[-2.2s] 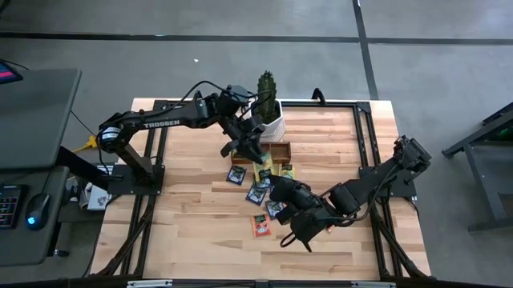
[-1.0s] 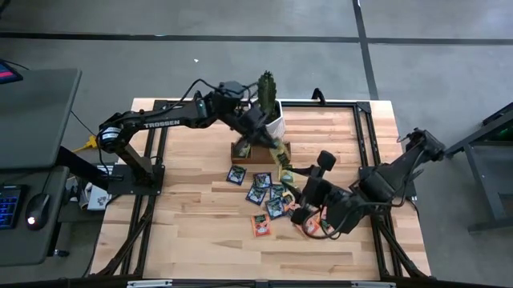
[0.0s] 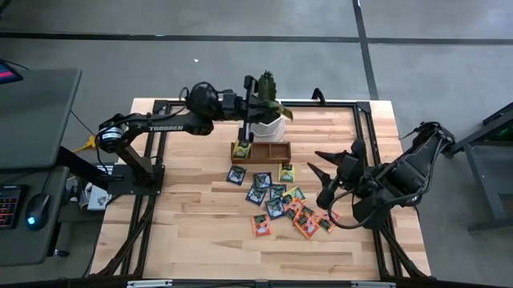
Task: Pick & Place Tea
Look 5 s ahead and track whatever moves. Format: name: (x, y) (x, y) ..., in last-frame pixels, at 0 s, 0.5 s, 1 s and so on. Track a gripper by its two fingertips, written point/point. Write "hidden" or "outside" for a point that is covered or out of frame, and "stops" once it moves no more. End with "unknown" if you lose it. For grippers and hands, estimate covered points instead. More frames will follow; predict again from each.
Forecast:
yellow tea bag: (281, 110) (264, 107) (260, 106) (262, 108) (263, 110) (263, 110) (278, 113) (282, 134) (264, 149) (247, 148) (241, 149)
robot's left gripper: (276, 107)/(276, 107) (259, 102)/(259, 102) (252, 101)/(252, 101) (252, 104)/(252, 104) (253, 105)/(253, 105) (256, 104)/(256, 105) (262, 96)/(261, 109) (245, 91)/(239, 106) (233, 86)/(227, 101) (224, 105)/(222, 117) (212, 112)/(211, 124)
robot's right gripper: (309, 161)/(316, 151) (293, 146)/(300, 137) (273, 123)/(280, 112) (262, 115)/(268, 104) (262, 114)/(264, 110) (267, 112)/(267, 112) (284, 110)/(284, 110) (296, 139)/(296, 139) (268, 140)/(268, 140) (249, 147)/(249, 147) (244, 144)/(244, 144)

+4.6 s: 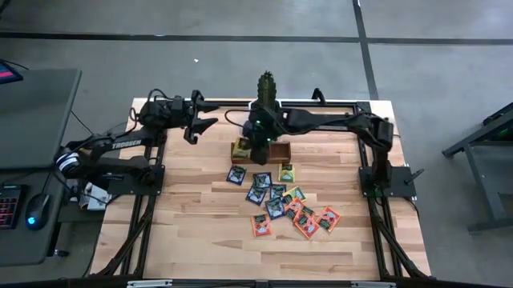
robot's left gripper: (220, 108)/(218, 119) (211, 113)/(210, 125) (211, 113)/(210, 125) (211, 114)/(210, 126) (211, 115)/(210, 127) (212, 118)/(210, 130) (217, 121)/(215, 132) (225, 138)/(223, 148) (232, 156)/(231, 166) (253, 166)/(254, 177) (262, 171)/(264, 181)
robot's right gripper: (245, 147)/(245, 147) (244, 145)/(244, 145) (244, 142)/(244, 142) (245, 145)/(245, 145) (243, 150)/(244, 147) (242, 150)/(244, 142) (264, 167)/(265, 159) (284, 182)/(288, 175) (293, 177)/(298, 174) (296, 169)/(301, 167) (293, 175)/(297, 171)

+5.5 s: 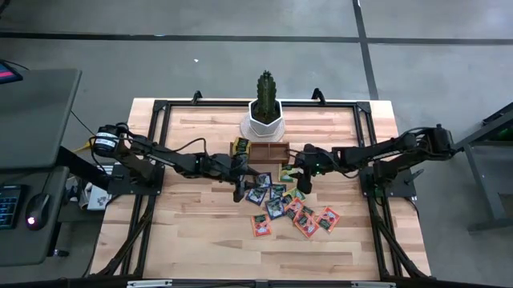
yellow tea bag: (286, 173) (286, 180) (285, 186) (285, 191) stops
yellow tea bag: (293, 196) (293, 198) (293, 199) (294, 201) (294, 202) (295, 204) stops
dark blue tea bag: (275, 209) (274, 212) (272, 215) (272, 217) stops
dark blue tea bag: (277, 193) (276, 198) (275, 203) (274, 207) stops
robot's left gripper: (260, 175)/(261, 186) (260, 179)/(260, 190) (259, 183)/(259, 193) (263, 190)/(264, 199) (281, 199)/(285, 204) (278, 188)/(284, 192) (276, 189)/(283, 192) (276, 191)/(283, 193) (277, 190)/(284, 192) (281, 190)/(281, 190) (281, 187)/(281, 187)
robot's right gripper: (289, 175)/(290, 167) (288, 180)/(290, 173) (289, 197)/(291, 190) (289, 200)/(291, 192) (289, 200)/(291, 193) (291, 205)/(292, 198) (289, 204)/(291, 196) (287, 203)/(288, 195) (286, 203)/(287, 195) (286, 204)/(287, 196) (288, 210)/(289, 203)

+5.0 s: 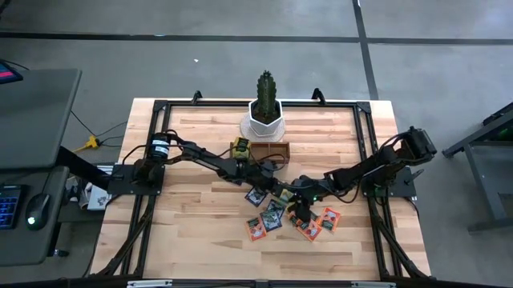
yellow tea bag: (286, 194) (287, 185) (281, 170) (262, 153) (246, 147) (240, 147) stops
robot's left gripper: (281, 187)/(281, 187) (282, 182)/(282, 182) (285, 166)/(285, 166) (261, 144)/(261, 144) (242, 145)/(242, 145) (236, 147)/(236, 147) (237, 145)/(237, 145) (238, 147)/(238, 148) (235, 138)/(239, 145) (237, 130)/(241, 138) (244, 159)/(244, 161)
robot's right gripper: (288, 210)/(289, 203) (292, 207)/(293, 200) (298, 200)/(300, 193) (297, 197)/(299, 190) (296, 195)/(298, 187) (296, 195)/(298, 187) (295, 192)/(297, 185) (295, 193)/(297, 185) (295, 193)/(297, 185) (299, 198)/(301, 191) (302, 196)/(304, 188)

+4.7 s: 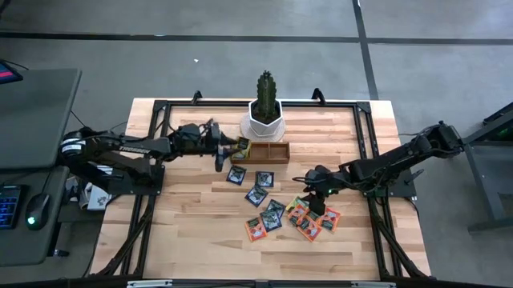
yellow tea bag: (296, 206) (296, 206) (295, 205) (294, 200) (292, 194) (290, 189) (286, 183) (282, 178) (278, 159) (273, 141) (268, 130)
robot's left gripper: (242, 143)/(243, 150) (243, 168)/(243, 168) (240, 176)/(240, 176) (239, 177)/(239, 177) (239, 177)/(239, 177) (238, 178)/(238, 178) (238, 178)/(238, 178) (241, 176)/(241, 176) (243, 166)/(243, 166) (242, 153)/(242, 153) (239, 142)/(243, 152)
robot's right gripper: (302, 199)/(304, 192) (301, 201)/(302, 193) (299, 205)/(300, 197) (300, 199)/(301, 192) (299, 186)/(302, 179) (299, 185)/(301, 182) (299, 183)/(299, 183) (288, 172)/(288, 172) (268, 150)/(268, 150) (271, 133)/(271, 133) (274, 131)/(274, 131)

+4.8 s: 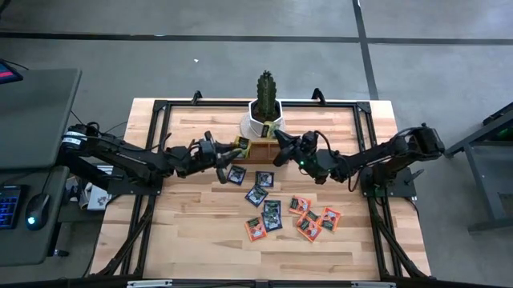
yellow tea bag: (270, 130) (265, 130) (262, 134) (261, 136) (261, 137) (260, 138) (253, 141) (248, 143) (244, 146) (243, 148) (242, 150)
robot's left gripper: (240, 146)/(242, 151) (245, 140)/(249, 151) (256, 138)/(260, 150) (258, 135)/(264, 145) (260, 138)/(260, 138) (260, 140)/(260, 140) (257, 143)/(257, 143) (244, 147)/(244, 147) (238, 148)/(238, 148) stops
robot's right gripper: (276, 131)/(276, 131) (272, 130)/(272, 130) (270, 133)/(270, 133) (268, 136)/(268, 136) (266, 137)/(266, 137) (263, 142)/(265, 138) (280, 138)/(285, 130) (296, 158)/(298, 149) (296, 162)/(299, 153) stops

